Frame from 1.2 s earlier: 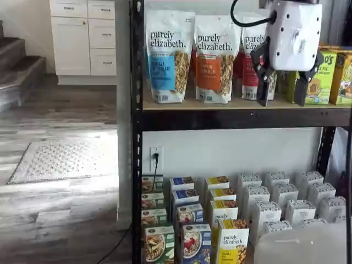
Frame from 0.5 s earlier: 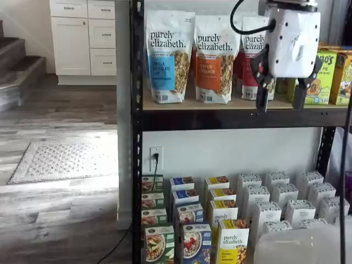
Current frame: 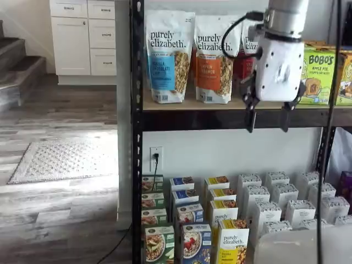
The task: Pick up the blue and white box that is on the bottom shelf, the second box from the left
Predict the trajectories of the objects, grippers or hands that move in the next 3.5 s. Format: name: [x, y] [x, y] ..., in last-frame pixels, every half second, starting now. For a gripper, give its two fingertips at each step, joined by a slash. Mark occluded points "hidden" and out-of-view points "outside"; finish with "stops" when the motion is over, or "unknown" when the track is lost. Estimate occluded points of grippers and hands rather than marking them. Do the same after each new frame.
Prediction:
robot gripper: [250, 131]/[284, 131] [238, 151]/[271, 150] [224, 170]/[254, 169] [213, 192]/[243, 191] [208, 205]/[236, 204] [203, 211]/[229, 210] [198, 220]/[223, 217] [194, 226]/[218, 223]

